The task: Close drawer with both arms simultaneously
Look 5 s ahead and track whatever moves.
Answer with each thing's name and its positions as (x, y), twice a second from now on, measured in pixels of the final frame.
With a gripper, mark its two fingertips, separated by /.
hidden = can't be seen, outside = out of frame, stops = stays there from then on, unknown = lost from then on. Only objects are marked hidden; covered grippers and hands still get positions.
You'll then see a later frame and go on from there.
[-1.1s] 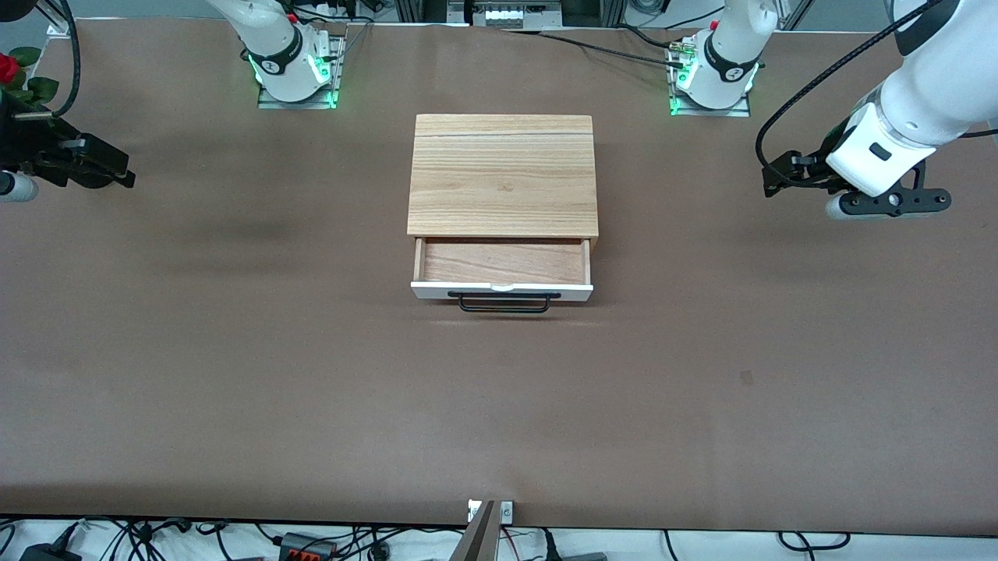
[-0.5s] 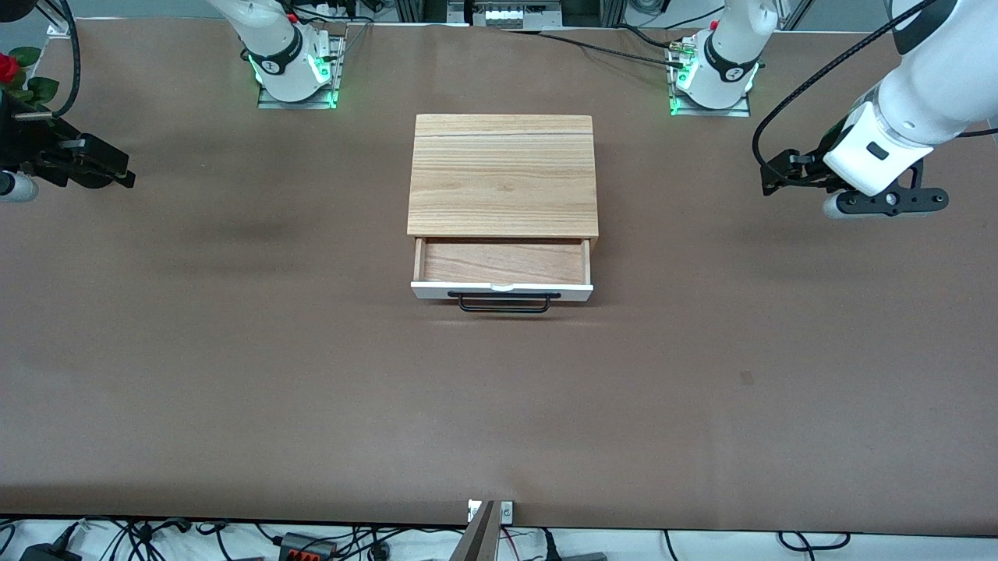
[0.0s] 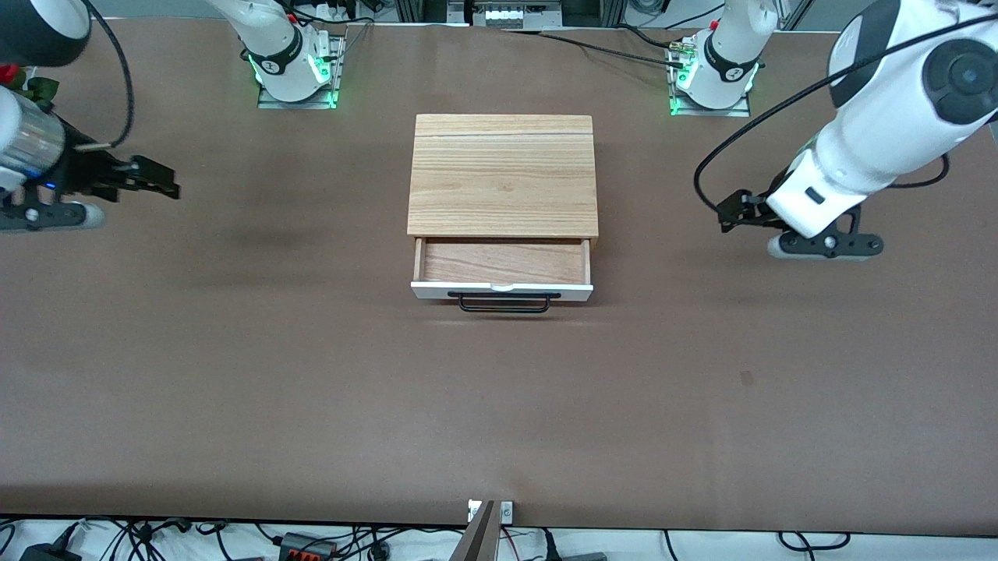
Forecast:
wooden drawer with white front: (502, 243) (502, 243) (502, 243) (502, 243) (502, 241) (502, 233) (502, 214) (502, 200) stops
robot's left gripper: (724, 227)/(780, 229) (661, 275)/(711, 278) (604, 307)/(650, 311) (581, 321)/(626, 324) (556, 300)/(600, 303) (558, 290)/(601, 293) (553, 265)/(596, 270) (544, 247)/(587, 253) (545, 249)/(588, 255) (556, 270)/(600, 274) (616, 307)/(662, 304)
robot's right gripper: (119, 197)/(175, 194) (229, 230)/(268, 224) (322, 293)/(359, 287) (382, 311)/(420, 309) (419, 306)/(457, 306) (421, 301)/(459, 300) (419, 276)/(457, 275) (407, 255)/(445, 255) (409, 253)/(447, 252) (401, 266)/(441, 263) (302, 278)/(351, 275)

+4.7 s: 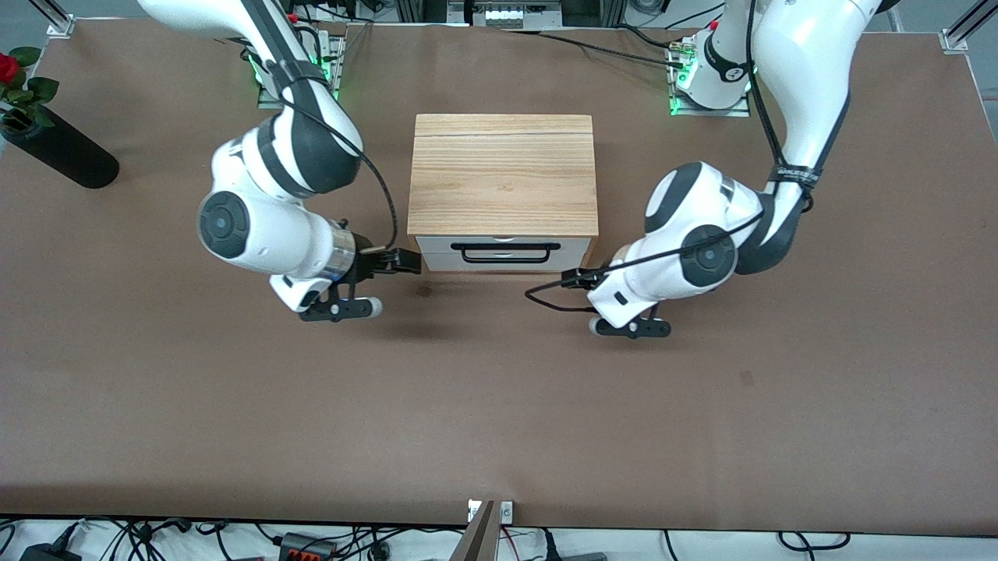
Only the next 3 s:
robot's left gripper: (569, 284)/(614, 287) (672, 303)/(720, 295) (763, 259)/(820, 245) (787, 238)/(844, 221) (777, 218)/(835, 204) stops
robot's right gripper: (370, 273)/(414, 269) (240, 290)/(294, 289) (122, 287)/(183, 276) (73, 262)/(139, 252) (88, 242)/(146, 230) (111, 208)/(167, 208) (69, 182)/(124, 194)

